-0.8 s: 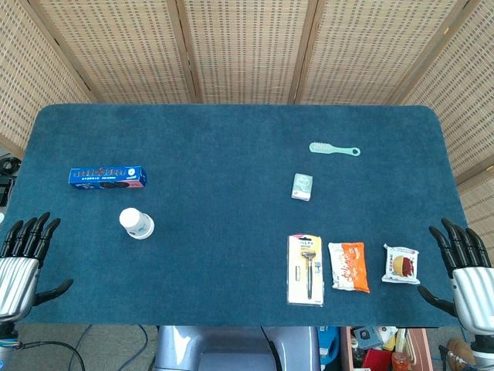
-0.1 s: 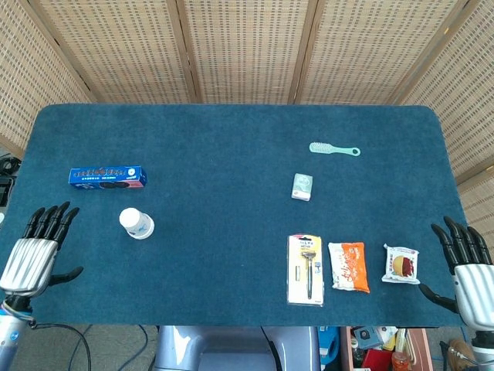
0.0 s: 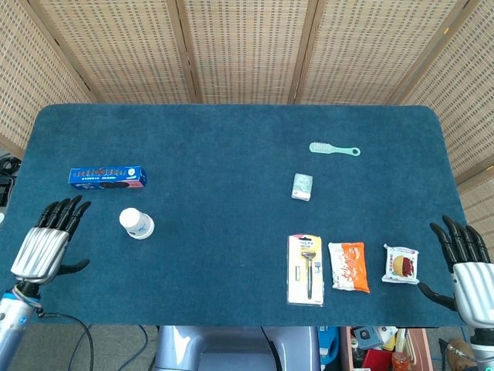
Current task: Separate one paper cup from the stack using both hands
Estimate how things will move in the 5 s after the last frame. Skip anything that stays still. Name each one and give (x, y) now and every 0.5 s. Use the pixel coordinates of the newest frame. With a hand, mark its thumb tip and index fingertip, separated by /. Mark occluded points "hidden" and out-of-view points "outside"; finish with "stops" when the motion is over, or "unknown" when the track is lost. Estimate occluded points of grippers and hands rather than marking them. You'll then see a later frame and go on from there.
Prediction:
stack of white paper cups: (137, 223) (137, 223) (137, 223) (139, 220) (166, 218) (230, 213) (272, 213) (277, 217) stops
left robot hand: (89, 261)/(90, 202) (114, 243)/(124, 200) (131, 233)/(144, 201) (135, 230)/(141, 203) (156, 226)/(156, 199) (217, 218)/(218, 193) (259, 216)/(259, 192) (267, 220)/(268, 196) stops
right robot hand: (419, 284)/(431, 224) (419, 281)/(429, 222) (419, 279)/(429, 220) (418, 280)/(427, 221) (400, 270)/(399, 220) (369, 246)/(359, 211) (332, 231)/(317, 207) (296, 233)/(279, 213) stops

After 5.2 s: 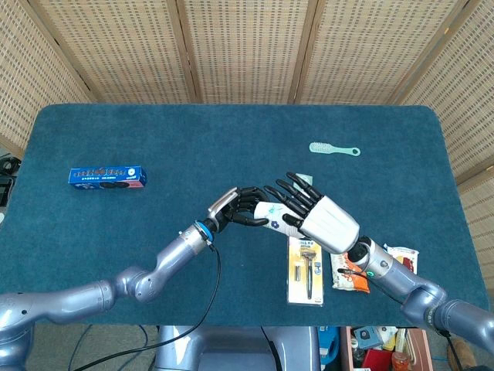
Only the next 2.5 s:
stack of white paper cups: (278, 219) (249, 199) (192, 191) (142, 202) (136, 216) (136, 216)
single white paper cup: hidden (299, 220) (328, 216) (364, 219) hidden (360, 236)
left robot hand: (268, 222)/(268, 199) (239, 203)/(237, 184) (184, 196)/(182, 173) (137, 210)/(144, 183) (131, 227)/(146, 189) (127, 226)/(138, 172)
right robot hand: (299, 230)/(283, 217) (314, 236)/(303, 220) (337, 230)/(323, 216) (342, 224)/(316, 205) (326, 223)/(307, 208) (330, 217)/(302, 196)

